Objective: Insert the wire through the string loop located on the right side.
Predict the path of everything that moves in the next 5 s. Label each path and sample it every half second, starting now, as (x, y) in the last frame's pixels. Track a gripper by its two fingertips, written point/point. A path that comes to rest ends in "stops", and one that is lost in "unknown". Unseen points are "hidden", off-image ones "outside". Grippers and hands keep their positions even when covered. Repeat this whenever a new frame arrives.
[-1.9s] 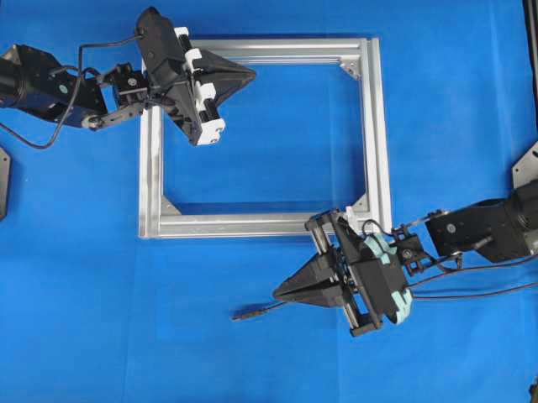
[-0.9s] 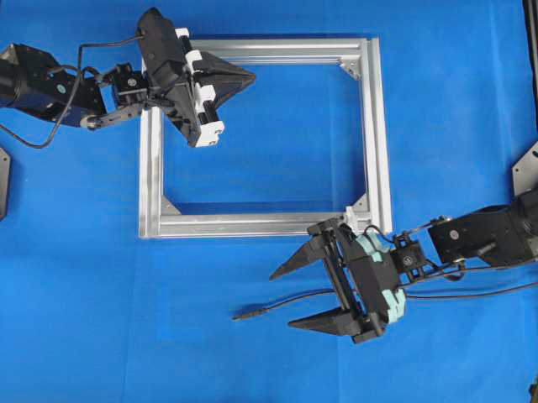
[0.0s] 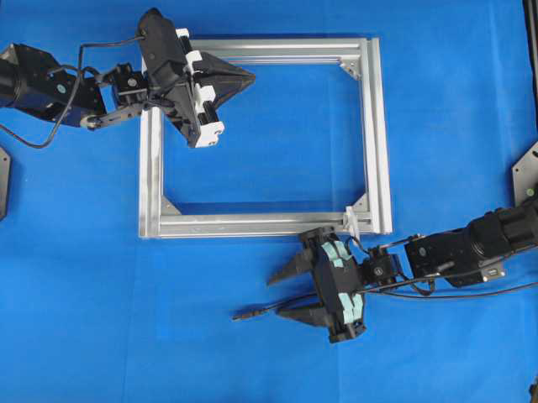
black wire with plug: (385, 294) (384, 293) (384, 292) (384, 291) (384, 291) (387, 291) (416, 271) (451, 248) (454, 233) (454, 221) (454, 218)
robot's right gripper: (270, 313)/(265, 287) (268, 301)/(268, 300) (272, 304)/(272, 302) (273, 304)/(272, 302) (273, 304)/(272, 302) (273, 304)/(273, 302) (336, 285)/(335, 284) (409, 262)/(408, 260) (417, 249)/(417, 247) (410, 224)/(410, 223) (410, 224)/(410, 223)

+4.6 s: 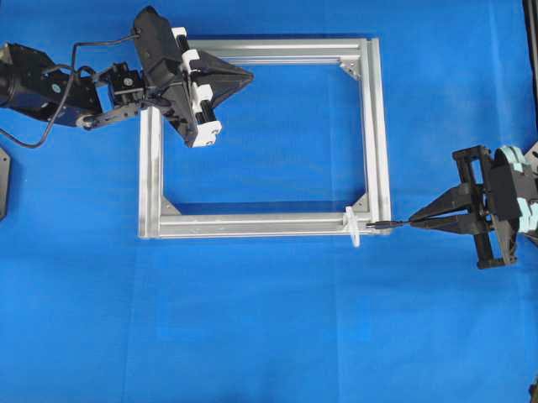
black wire with plug: (454, 218) (454, 218) (454, 218) (454, 218) (446, 222) (438, 227) (430, 231) stops
robot's left gripper: (247, 77)/(249, 80) (247, 78)/(248, 81) (248, 79)/(249, 82) (248, 79)/(249, 83) (248, 80)/(249, 83) (249, 82)/(250, 85) (250, 87)/(251, 90) (258, 132)/(259, 136) (253, 239)/(253, 243) (294, 241)/(294, 245) (341, 240)/(341, 244)
robot's right gripper: (410, 224)/(410, 223) (410, 224)/(410, 223) (409, 225)/(409, 223) (409, 225)/(409, 224) (408, 224)/(408, 223) (388, 226)/(387, 225) (362, 230)/(361, 229) stops

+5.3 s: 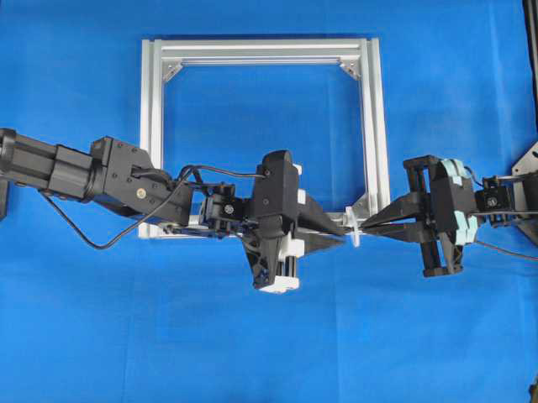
black wire with plug: (430, 231) (430, 231) (430, 231) (430, 231) (430, 229) (430, 228) (426, 225) (416, 226) (373, 237) (334, 239) (318, 234)
robot's left gripper: (341, 236)/(341, 247) (344, 214)/(344, 268) (333, 218)/(334, 268) (334, 218)/(335, 267) (336, 226)/(336, 234) (336, 225)/(336, 233) (337, 221)/(337, 229) (315, 218)/(315, 226) (224, 227)/(224, 235) (135, 220)/(133, 228) (99, 215)/(97, 223)
robot's right gripper: (361, 230)/(361, 229) (361, 230)/(361, 229) (361, 230)/(361, 229) (361, 230)/(361, 229) (361, 229)/(361, 227) (361, 229)/(361, 227) (362, 249)/(358, 211) (364, 258)/(358, 203) (364, 258)/(358, 204) (361, 258)/(354, 203) (355, 260)/(348, 204)

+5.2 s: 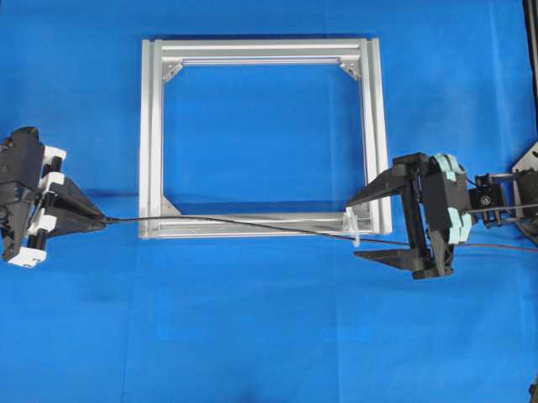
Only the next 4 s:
black wire with plug: (312, 233) (320, 226) stops
robot's left gripper: (97, 216)/(96, 224) (102, 201)/(95, 242) (100, 193)/(90, 243) (85, 162)/(72, 216) (80, 150)/(70, 204) stops
robot's right gripper: (351, 260)/(344, 203) (351, 260)/(344, 203) (348, 262)/(341, 204) (344, 241)/(339, 180) (346, 231)/(342, 170) stops

